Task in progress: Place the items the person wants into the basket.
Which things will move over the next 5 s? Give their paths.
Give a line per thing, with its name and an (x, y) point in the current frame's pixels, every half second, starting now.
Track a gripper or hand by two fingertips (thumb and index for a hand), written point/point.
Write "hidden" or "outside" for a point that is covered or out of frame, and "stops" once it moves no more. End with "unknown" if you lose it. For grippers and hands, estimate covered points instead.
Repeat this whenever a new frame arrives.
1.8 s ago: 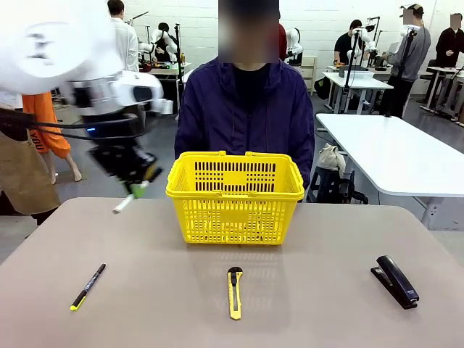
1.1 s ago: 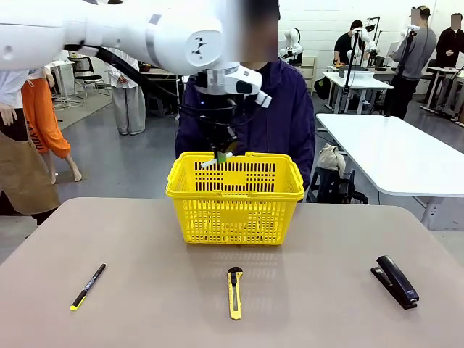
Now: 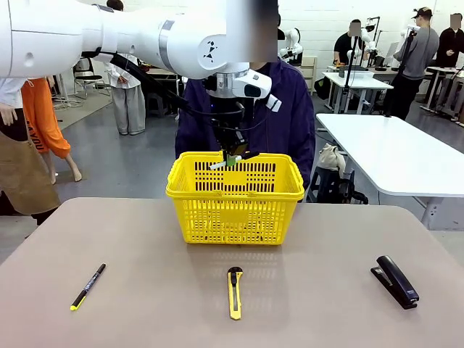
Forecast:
white marker with black cap: (234, 160) (231, 173) (226, 188) (225, 197) (223, 228) (223, 236) stops
robot's left gripper: (231, 165)/(229, 163) (227, 177)/(226, 175) (222, 192)/(220, 190) (221, 203)/(219, 201) (227, 203)/(219, 191) (226, 202)/(217, 188) (227, 202)/(216, 186) (227, 186)/(213, 171) (194, 139)/(174, 123) (130, 159)/(109, 139) (118, 165)/(96, 145)

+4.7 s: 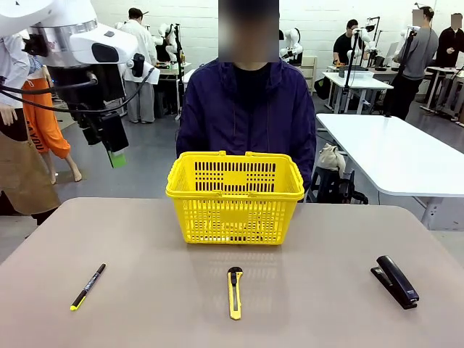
person's pointing hand: outside outside outside outside outside outside outside (204, 127)/(212, 127) (227, 164)/(227, 178) (233, 194)/(232, 219) (234, 203)/(233, 230)
robot's left gripper: (118, 164)/(97, 145) (119, 165)/(98, 145) (119, 165)/(98, 145) (97, 154)/(82, 139) outside/(2, 145) outside outside outside outside outside outside/(5, 142)

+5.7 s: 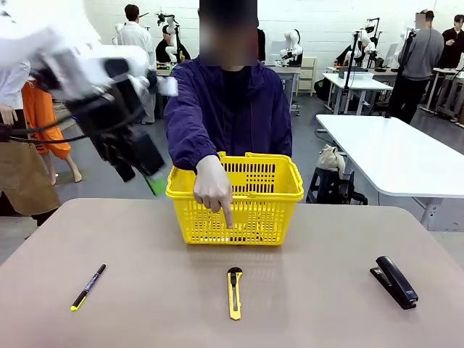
person's pointing hand: (231, 202)/(230, 228) (233, 197)/(231, 224) (234, 197)/(232, 224) (235, 197)/(232, 224) outside outside (222, 135)/(221, 144) outside outside outside outside
robot's left gripper: (158, 190)/(132, 179) (189, 231)/(154, 216) (192, 231)/(156, 216) (191, 230)/(156, 215) (220, 256)/(178, 244) (238, 284)/(195, 278) (248, 289)/(209, 285) (253, 288)/(215, 285) (251, 289)/(213, 286) (252, 298)/(215, 294) (245, 301)/(223, 298)

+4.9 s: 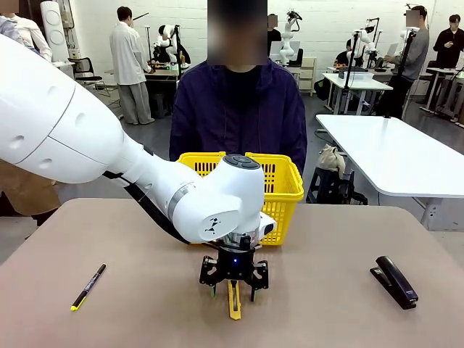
yellow utility knife: (234, 293) (234, 293) (237, 292) (231, 280) (229, 231) (228, 212) (228, 209) (223, 198) (214, 182) (210, 173) (211, 173)
robot's left gripper: (250, 299)/(218, 295) (250, 297)/(226, 295) (243, 295)/(233, 294) (240, 287)/(230, 286) (238, 232)/(226, 230) (235, 217)/(223, 215) (237, 214)/(225, 213) (217, 181)/(208, 180) (205, 173)/(198, 170) (211, 176)/(204, 173) (209, 175)/(202, 172)

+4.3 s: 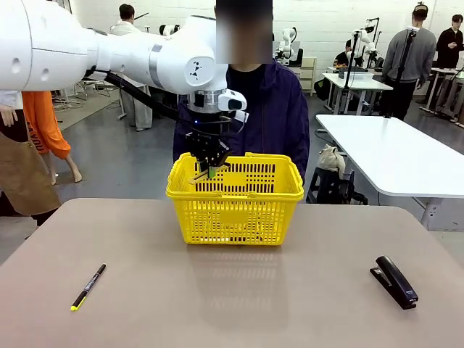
yellow utility knife: (210, 173) (211, 173) (212, 174) (214, 180) (219, 194) (221, 200) (222, 214) (223, 227) stops
robot's left gripper: (211, 176)/(204, 173) (209, 175)/(202, 172) (210, 176)/(203, 173) (215, 180)/(210, 176) (218, 199)/(213, 195) (227, 202)/(212, 190) (226, 202)/(213, 192) (228, 200)/(212, 188) (218, 173)/(198, 163) (182, 160)/(157, 150) (155, 183)/(129, 170)

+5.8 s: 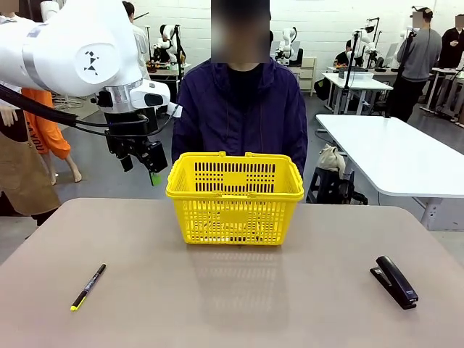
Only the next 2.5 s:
robot's left gripper: (156, 183)/(130, 171) (142, 163)/(120, 153) (30, 125)/(39, 119) (6, 130)/(20, 123) (19, 146)/(27, 134) (26, 146)/(33, 134)

